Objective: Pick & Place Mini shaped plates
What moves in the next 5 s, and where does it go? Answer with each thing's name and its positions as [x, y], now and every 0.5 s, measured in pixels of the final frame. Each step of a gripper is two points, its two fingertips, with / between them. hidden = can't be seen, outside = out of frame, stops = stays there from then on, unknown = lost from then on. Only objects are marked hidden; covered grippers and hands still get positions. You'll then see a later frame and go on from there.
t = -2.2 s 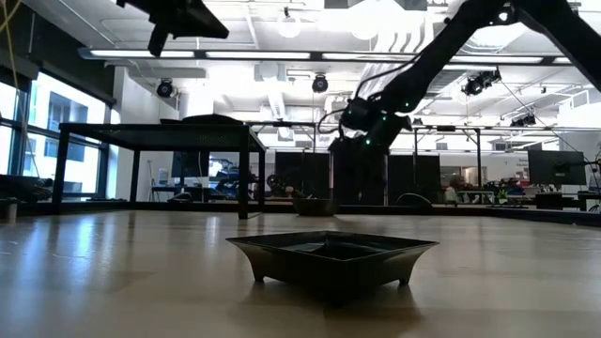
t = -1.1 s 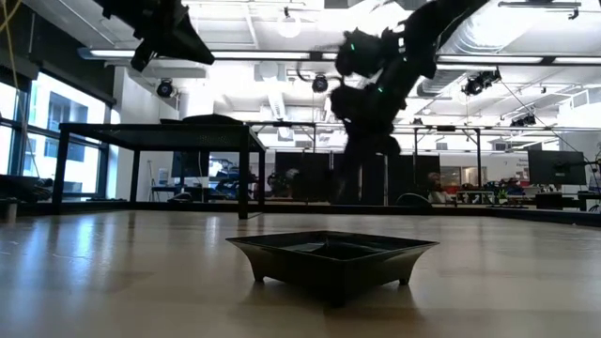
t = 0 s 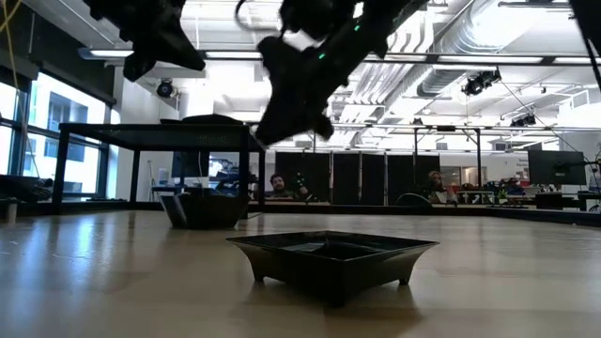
small black bowl-shaped plate: [205, 210] [205, 210] [205, 210] [212, 179] [215, 125] [195, 109] [182, 102] [180, 109] [178, 116] stops
robot's left gripper: [204, 69]/[204, 69] [189, 114]/[189, 113] [189, 184]/[201, 179] [181, 209]/[182, 209] [209, 76]/[209, 76] [171, 81]/[171, 81] [172, 102]/[172, 102] [166, 111]/[168, 111] [163, 106]/[164, 106] [163, 105]/[163, 105] [165, 107]/[168, 106]
robot's right gripper: [255, 141]/[260, 146] [338, 123]/[338, 124] [379, 112]/[379, 112] stops

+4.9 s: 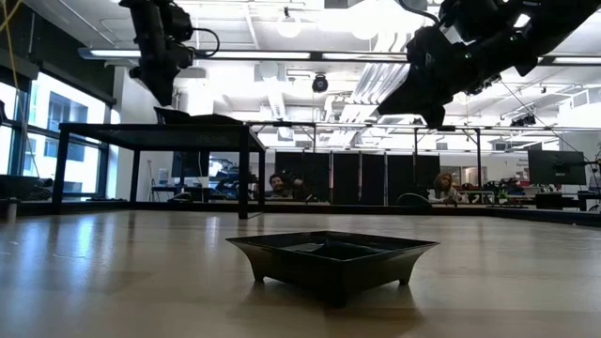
black square footed plate: [332, 265] [332, 265] [332, 265] [332, 265] [332, 265] [332, 265] [332, 265] [332, 265] [330, 264] [308, 142] [271, 77]
robot's left gripper: [165, 105]/[168, 104] [165, 112]/[165, 112] [169, 104]/[170, 104] [166, 109]/[171, 106] [191, 79]/[191, 78] [249, 24]/[249, 24] [279, 87]/[279, 86] [286, 170]/[304, 158] [273, 271]/[299, 262] [265, 189]/[266, 189] [275, 64]/[276, 64]
robot's right gripper: [377, 111]/[377, 111] [377, 111]/[377, 112] [377, 111]/[377, 111] [377, 112]/[377, 112] [378, 111]/[378, 112] [376, 99]/[376, 99] [379, 92]/[379, 92] [382, 85]/[382, 85] stops

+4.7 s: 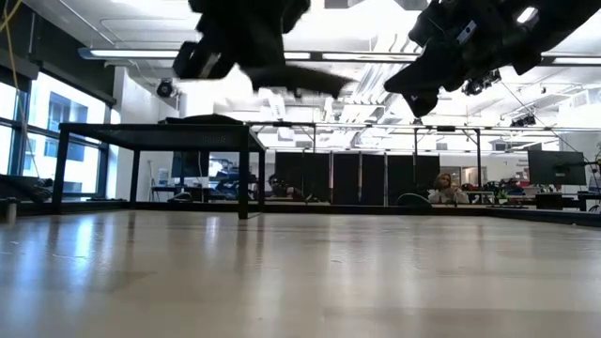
black square footed plate: [297, 81] [254, 74] [248, 92] [241, 110] [236, 125] hidden hidden hidden hidden hidden hidden
robot's left gripper: [282, 103]/[283, 102] [252, 75]/[252, 75] [237, 109]/[237, 109] [236, 123]/[236, 123] [231, 126]/[237, 123] [223, 106]/[225, 105] [241, 71]/[241, 71] [155, 67]/[155, 67] [158, 106]/[158, 106] [166, 112]/[166, 112] [166, 112]/[166, 112]
robot's right gripper: [384, 86]/[384, 87] [383, 90]/[383, 90] [379, 97]/[379, 97] [379, 97]/[379, 97] [379, 97]/[379, 97] [379, 97]/[379, 97] [376, 100]/[376, 100] [422, 101]/[422, 101] [457, 103]/[457, 103] stops

